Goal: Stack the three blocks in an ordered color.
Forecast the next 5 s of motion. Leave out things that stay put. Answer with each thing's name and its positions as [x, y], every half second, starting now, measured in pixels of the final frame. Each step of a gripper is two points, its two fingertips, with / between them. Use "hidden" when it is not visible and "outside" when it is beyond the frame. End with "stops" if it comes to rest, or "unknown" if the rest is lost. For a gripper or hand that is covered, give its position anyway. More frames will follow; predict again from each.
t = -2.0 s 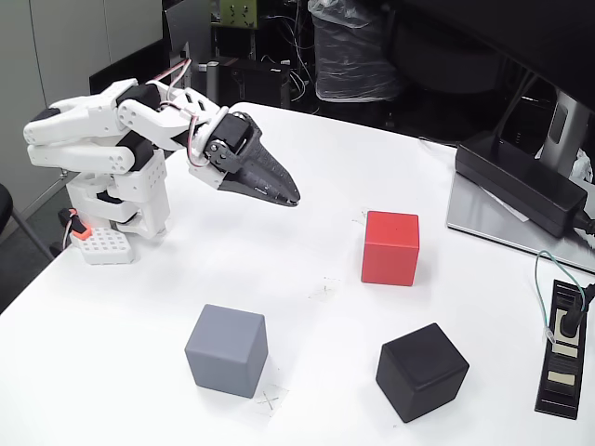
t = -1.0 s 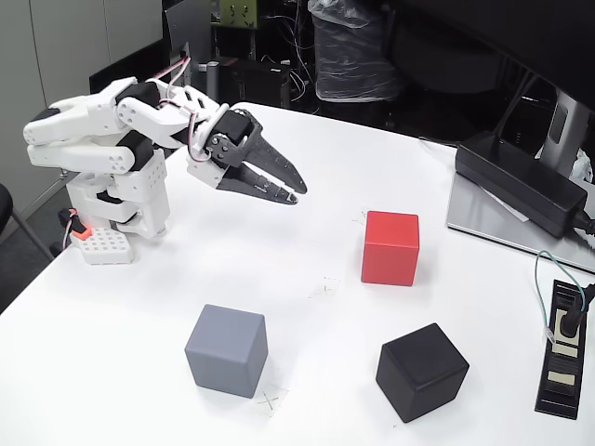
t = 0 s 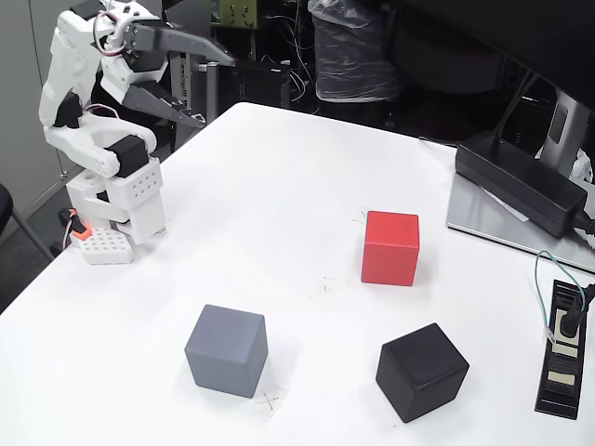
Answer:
gray cube: [227, 350] [227, 350] [231, 355] [236, 360] [227, 355] [231, 353] [231, 353] [231, 353] [231, 353] [229, 355] [228, 358]
gripper: [211, 127]/[239, 75] [199, 196]/[245, 167] [203, 290]/[263, 290] [208, 323]/[266, 331] [184, 346]/[239, 360] [179, 335]/[238, 345] [182, 339]/[251, 333] [185, 336]/[274, 307] [182, 336]/[263, 304] [192, 368]/[270, 335] [193, 369]/[250, 353]

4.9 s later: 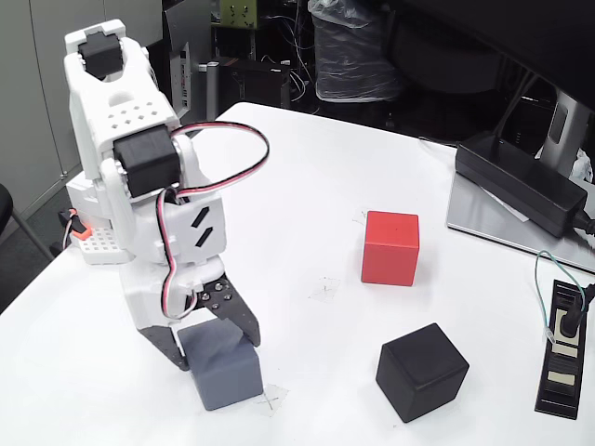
gray cube: [221, 362] [256, 341] [282, 274] [350, 170] [379, 182] [382, 212] [389, 205] [393, 194] [393, 195] stops
red cube: [390, 248] [390, 248] [390, 248] [390, 248] [390, 248] [390, 248] [399, 243] stops
gripper: [192, 371]/[248, 351] [222, 350]/[281, 340] [251, 274]/[313, 263] [326, 160]/[385, 136] [351, 181]/[405, 169] [355, 207]/[408, 201] [361, 203]/[413, 196] [367, 194]/[416, 184] [367, 194]/[420, 183] [368, 191]/[426, 179] [357, 229]/[424, 221]

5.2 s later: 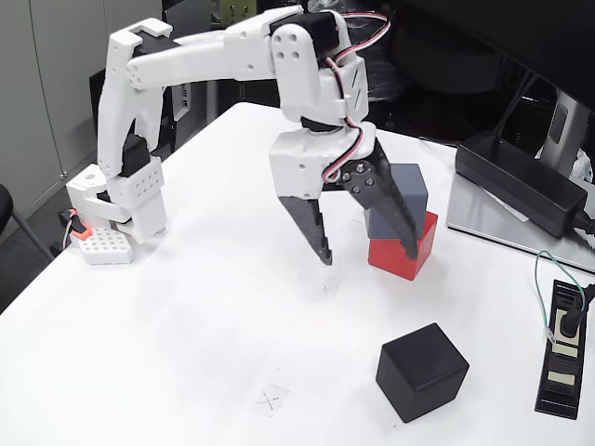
black cube: [421, 373] [421, 373] [421, 373] [421, 373] [421, 373] [422, 372] [422, 373] [421, 377] [432, 374] stops
gripper: [334, 263]/[408, 261] [332, 336]/[415, 315] [365, 373]/[435, 331] [406, 368]/[465, 323] [398, 366]/[456, 323] [382, 379]/[441, 339] [383, 380]/[440, 342] [391, 378]/[413, 363] [388, 384]/[428, 356] [389, 379]/[455, 338] [397, 380]/[474, 342]

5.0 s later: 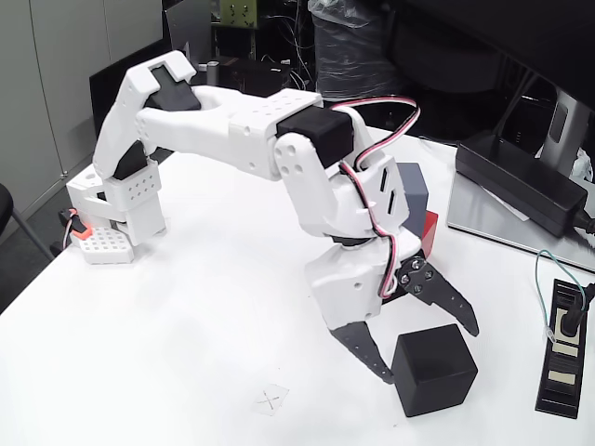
black cube: [433, 370] [422, 373] [410, 375] [399, 378] [399, 378] [399, 378] [390, 381] [391, 381] [401, 348] [424, 210] [431, 82]
gripper: [397, 380]/[474, 342] [421, 356]/[489, 321] [390, 362]/[464, 333] [358, 342]/[432, 321] [364, 349]/[440, 326] [356, 365]/[430, 346] [347, 378]/[420, 362] [351, 379]/[411, 365] [365, 358]/[428, 339] [386, 217]/[452, 179] [400, 107]/[443, 68]

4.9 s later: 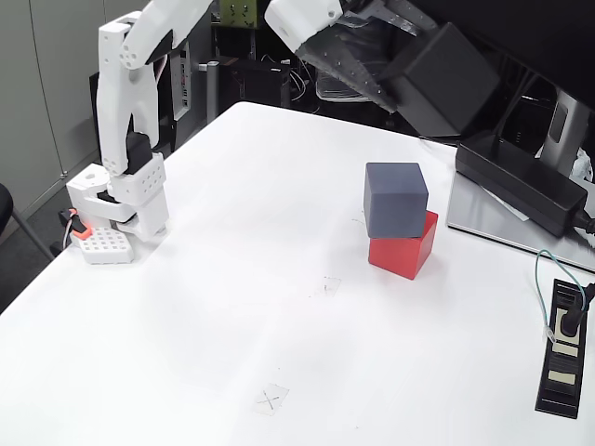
black cube: [439, 82] [401, 82] [386, 88] [379, 99] [376, 113] [374, 128] [375, 135] [380, 137] [384, 139] stops
gripper: [402, 106]/[449, 64] [365, 100]/[399, 68] [350, 99]/[382, 66] [359, 146]/[395, 112] [341, 161]/[379, 130] [340, 149]/[372, 119] [351, 146]/[382, 115] [352, 148]/[383, 117] [352, 154]/[383, 123] stops

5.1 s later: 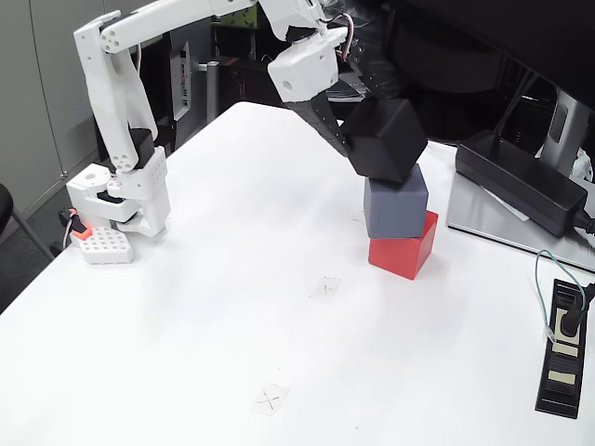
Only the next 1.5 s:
black cube: [384, 139] [380, 142] [375, 145] [371, 148]

